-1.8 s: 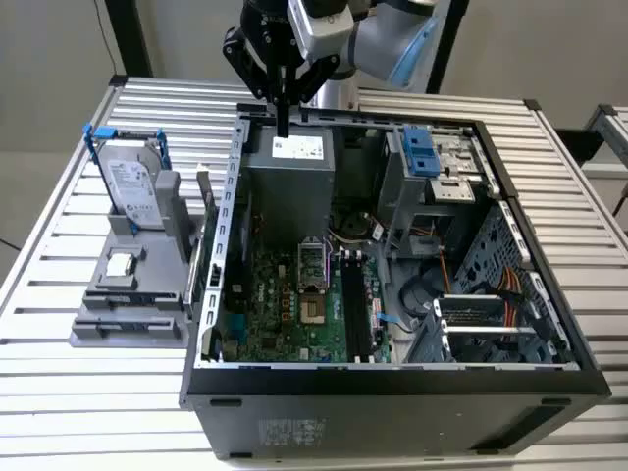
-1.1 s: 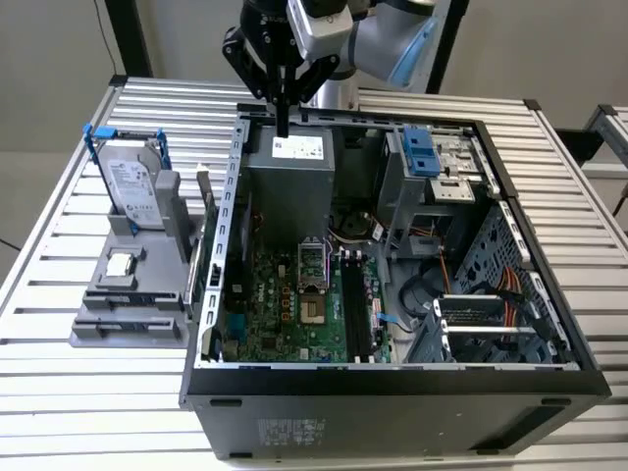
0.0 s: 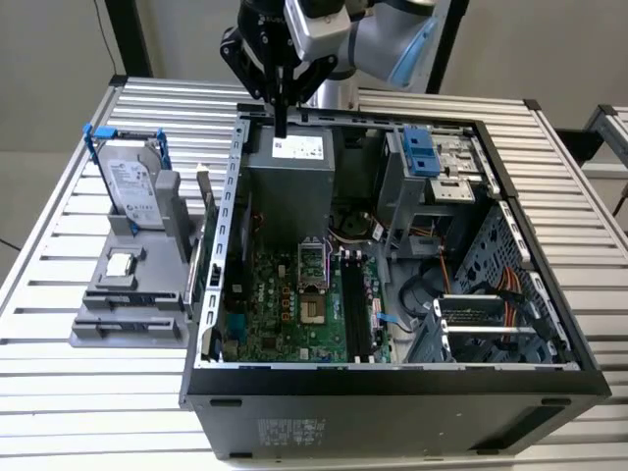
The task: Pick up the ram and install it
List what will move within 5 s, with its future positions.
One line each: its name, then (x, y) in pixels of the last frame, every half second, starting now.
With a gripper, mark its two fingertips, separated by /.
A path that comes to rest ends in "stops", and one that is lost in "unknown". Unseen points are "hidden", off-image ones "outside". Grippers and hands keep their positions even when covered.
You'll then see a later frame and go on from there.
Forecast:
black robot gripper: (278, 136)/(284, 136) (276, 137)/(281, 137) (274, 138)/(280, 138) (273, 139)/(279, 139) (271, 139)/(277, 139) (269, 139)/(275, 139) (268, 139)/(274, 139) (268, 139)/(274, 139) (265, 139)/(271, 139) (262, 139)/(268, 139) (259, 139)/(265, 139)

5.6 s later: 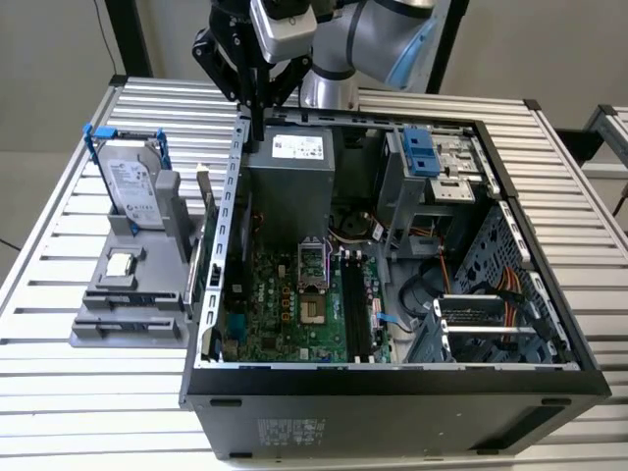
black robot gripper: (256, 139)/(262, 139) (252, 139)/(258, 139) (247, 139)/(253, 139) (242, 139)/(248, 139) (237, 138)/(242, 138) (232, 138)/(238, 138) (228, 138)/(234, 138) (224, 138)/(230, 138) (220, 138)/(226, 138) (216, 137)/(221, 137) (210, 137)/(216, 137)

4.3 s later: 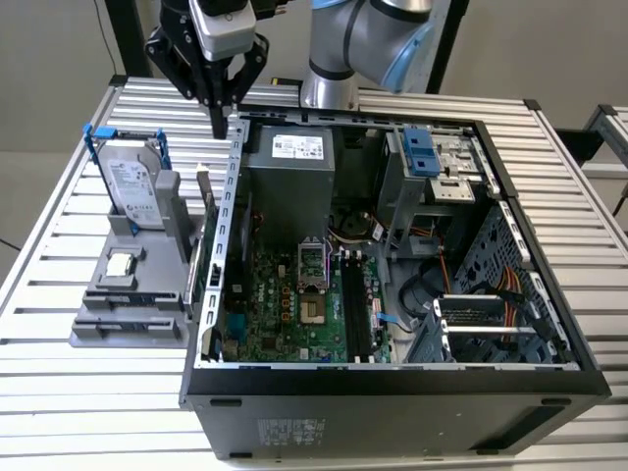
black robot gripper: (218, 137)/(224, 137) (212, 137)/(218, 137) (207, 137)/(213, 137) (202, 137)/(208, 137) (198, 137)/(204, 137) (194, 136)/(200, 136) (190, 136)/(196, 136) (185, 136)/(191, 136) (180, 135)/(185, 135) (175, 135)/(181, 135) (170, 135)/(176, 135)

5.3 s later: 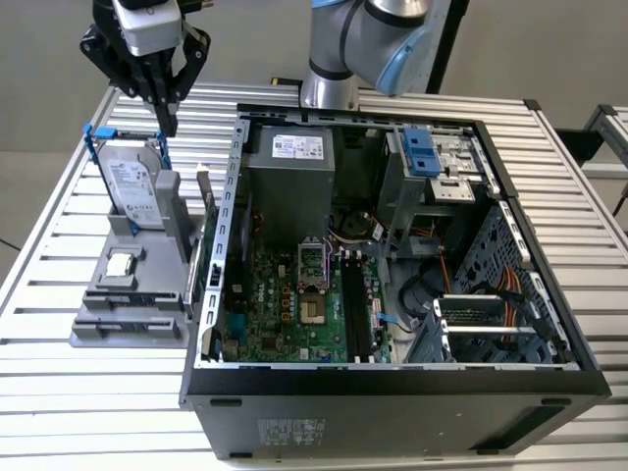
black robot gripper: (167, 135)/(173, 135) (160, 135)/(166, 135) (156, 135)/(162, 135) (151, 135)/(157, 135) (146, 135)/(152, 135) (141, 134)/(147, 134) (135, 134)/(141, 134) (129, 134)/(135, 134) (124, 134)/(129, 134) (118, 134)/(124, 134) (113, 134)/(119, 134)

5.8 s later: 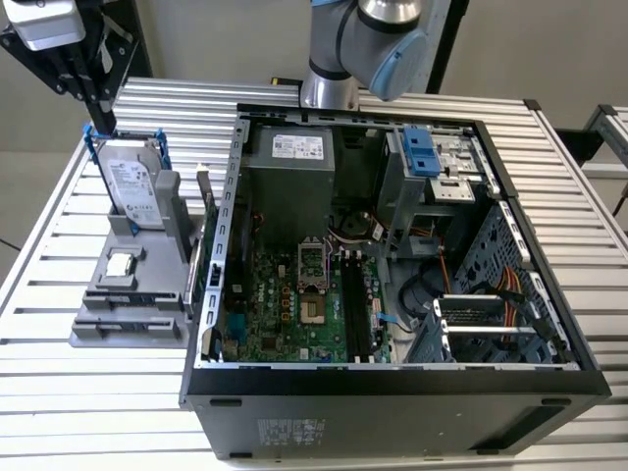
black robot gripper: (104, 133)/(110, 133) (102, 133)/(107, 133) (99, 133)/(105, 133) (97, 133)/(103, 133) (96, 133)/(102, 133) (95, 135)/(101, 135) (94, 137)/(100, 137) (92, 142)/(98, 142) (89, 147)/(95, 147) (86, 152)/(92, 152) (83, 158)/(89, 158)

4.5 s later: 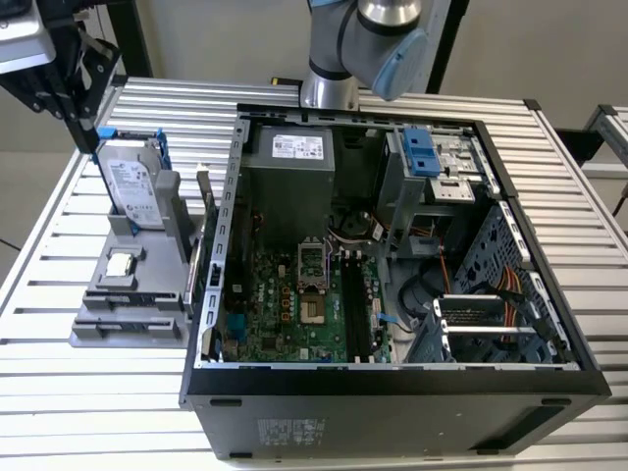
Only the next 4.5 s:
black robot gripper: (86, 152)/(92, 152) (83, 158)/(89, 158) (79, 165)/(85, 165) (75, 172)/(81, 172) (71, 179)/(77, 179) (69, 183)/(75, 183) (68, 185)/(74, 185) stops

